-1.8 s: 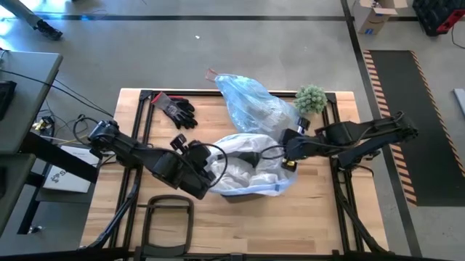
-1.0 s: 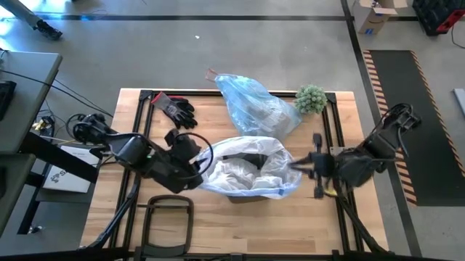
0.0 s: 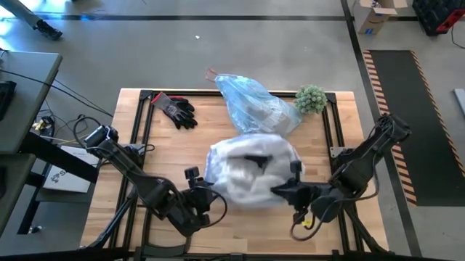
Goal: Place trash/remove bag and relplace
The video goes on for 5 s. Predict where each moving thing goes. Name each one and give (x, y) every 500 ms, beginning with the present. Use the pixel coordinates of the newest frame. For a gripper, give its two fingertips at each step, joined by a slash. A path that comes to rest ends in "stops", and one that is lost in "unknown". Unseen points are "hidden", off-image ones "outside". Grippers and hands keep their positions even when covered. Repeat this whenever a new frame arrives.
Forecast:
white trash bag: (252, 170) (253, 159) stops
dark trash bin: (251, 173) (251, 164) (251, 161) stops
robot's left gripper: (215, 184)/(218, 194) (216, 180)/(219, 190) (216, 180)/(219, 190) (214, 188)/(216, 199) (207, 140)/(212, 146) (207, 147)/(210, 149) (206, 149)/(208, 150) (223, 166)/(223, 166) (220, 167)/(220, 167) (218, 166)/(218, 166) (214, 172)/(214, 172)
robot's right gripper: (271, 191)/(271, 190) (278, 186)/(278, 181) (281, 179)/(281, 179) (287, 191)/(287, 191) (297, 151)/(297, 151) (294, 162)/(294, 162) (300, 162)/(300, 162) (278, 177)/(278, 177) (281, 182)/(281, 182) (281, 184)/(281, 184) (285, 174)/(285, 174)

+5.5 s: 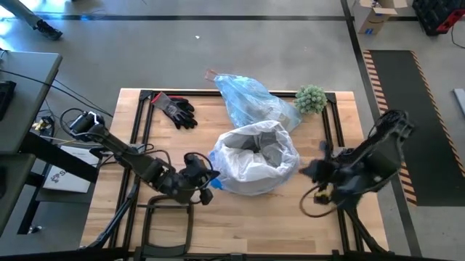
white trash bag: (255, 158) (256, 158) (254, 159) (250, 165) (248, 165) (250, 160) (251, 155) (252, 152) stops
dark trash bin: (254, 159) (254, 159) (254, 160) (248, 164) (248, 164) (249, 158) (251, 152) (252, 148) stops
robot's left gripper: (220, 173)/(220, 173) (222, 157)/(222, 157) (220, 158)/(220, 158) (216, 158)/(216, 158) (218, 162)/(218, 162) (204, 155)/(204, 155) (219, 158)/(219, 158) (222, 180)/(222, 180) (217, 122)/(217, 122) (227, 134)/(227, 134) (207, 190)/(207, 190)
robot's right gripper: (299, 172)/(299, 172) (294, 109)/(294, 109) (269, 124)/(269, 124) (268, 146)/(268, 146) (285, 125)/(285, 125) (292, 179)/(292, 179) (271, 180)/(271, 180) (285, 143)/(285, 143) (284, 131)/(284, 131) (286, 139)/(286, 139) (286, 159)/(286, 159)

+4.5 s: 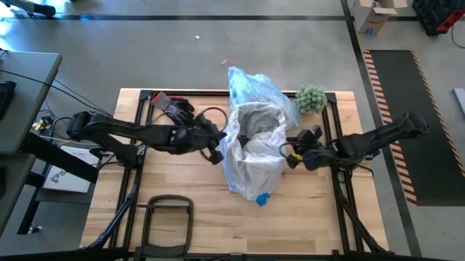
white trash bag: (254, 152) (254, 152) (254, 152) (254, 152) (254, 152) (254, 152) (254, 152) (252, 151) (245, 149) (238, 147) (233, 147)
dark trash bin: (254, 148) (254, 148) (254, 148) (254, 148) (254, 148) (254, 148) (254, 148) (252, 148) (245, 146) (238, 145) (233, 144)
black hinged bin lid: (168, 226) (168, 226) (168, 226) (168, 226) (170, 219) (179, 183) (188, 147) (197, 118) (211, 116) (224, 113) (228, 113)
robot's left gripper: (227, 134)/(227, 134) (207, 190)/(207, 190) (178, 260)/outside (166, 253)/outside (170, 246)/(170, 260) (180, 225)/(180, 230) (191, 193)/(191, 199) (223, 143)/(224, 149) (248, 144)/(248, 150) (244, 142)/(245, 148) (232, 139)/(233, 145)
robot's right gripper: (286, 139)/(286, 139) (286, 159)/(286, 159) (282, 172)/(282, 172) (282, 169)/(282, 169) (282, 170)/(282, 170) (282, 170)/(282, 170) (281, 171)/(281, 171) (281, 168)/(281, 168) (283, 145)/(283, 145) (264, 148)/(264, 148) (258, 148)/(258, 148)

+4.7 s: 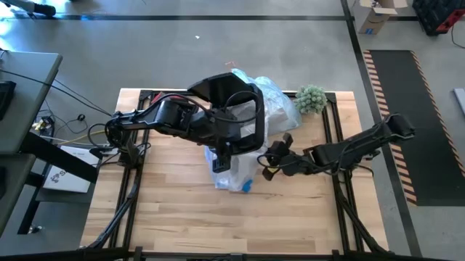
white trash bag: (235, 146) (231, 147) (227, 148) (223, 149) (219, 148) (214, 147) (211, 148) stops
dark trash bin: (235, 144) (231, 145) (228, 145) (224, 145) (219, 145) (214, 144) (211, 144) stops
black hinged bin lid: (230, 112) (227, 114) (224, 115) (221, 116) (216, 118) (211, 119) (209, 122) (211, 128) (206, 121) stops
robot's left gripper: (242, 143)/(242, 149) (230, 140)/(231, 146) (235, 149)/(235, 155) (227, 147)/(227, 153) (221, 153)/(221, 159) (218, 150)/(219, 156) (217, 153)/(217, 159) (214, 158)/(214, 164) (215, 151)/(215, 157) stops

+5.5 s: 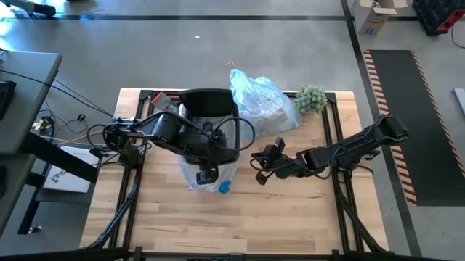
black hinged bin lid: (209, 125) (199, 125) (201, 124) (204, 123) (204, 123) stops
robot's left gripper: (218, 153)/(219, 159) (210, 156)/(210, 162) (211, 153)/(211, 159) (213, 149)/(214, 155) (214, 149)/(215, 155) (214, 151)/(216, 165) (218, 140)/(220, 156) (190, 137)/(192, 143) (182, 133)/(182, 133) (183, 129)/(183, 129) (191, 139)/(191, 139)
robot's right gripper: (252, 155)/(252, 155) (251, 155)/(251, 155) (251, 155)/(251, 155) (251, 155)/(251, 155) (251, 155)/(251, 155) (251, 155)/(251, 155) (250, 153)/(250, 153) (236, 143)/(236, 143) (224, 132)/(224, 132) stops

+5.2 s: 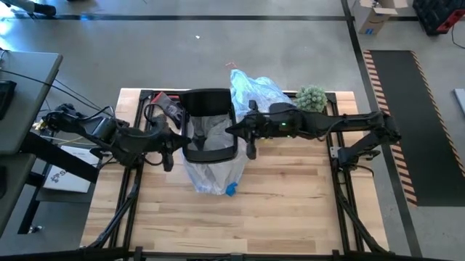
white trash bag: (214, 149) (214, 149) (210, 149) (198, 144) (198, 144) (199, 145) (207, 149) (213, 153) (212, 153) (211, 148) (211, 148)
dark trash bin: (212, 146) (214, 146) (210, 145) (196, 140) (196, 140) (198, 141) (206, 143) (213, 146) (211, 146) (209, 142) (209, 142)
black hinged bin lid: (209, 125) (209, 126) (205, 124) (193, 117) (193, 117) (195, 118) (205, 124) (212, 128) (209, 128) (207, 124) (207, 124)
robot's left gripper: (192, 140)/(192, 140) (204, 145)/(204, 145) (168, 91)/(168, 91) (165, 85)/(165, 85) (164, 69)/(164, 69) (171, 75)/(171, 75) (187, 115)/(187, 115) (193, 125)/(193, 125) (192, 128)/(192, 128) (189, 127)/(189, 127) (195, 133)/(195, 133)
robot's right gripper: (226, 131)/(226, 131) (228, 143)/(228, 143) (242, 127)/(242, 127) (244, 130)/(244, 130) (243, 132)/(243, 132) (239, 135)/(239, 135) (234, 143)/(234, 143) (229, 135)/(229, 135) (220, 141)/(220, 141) (220, 127)/(220, 127) (223, 143)/(223, 143)

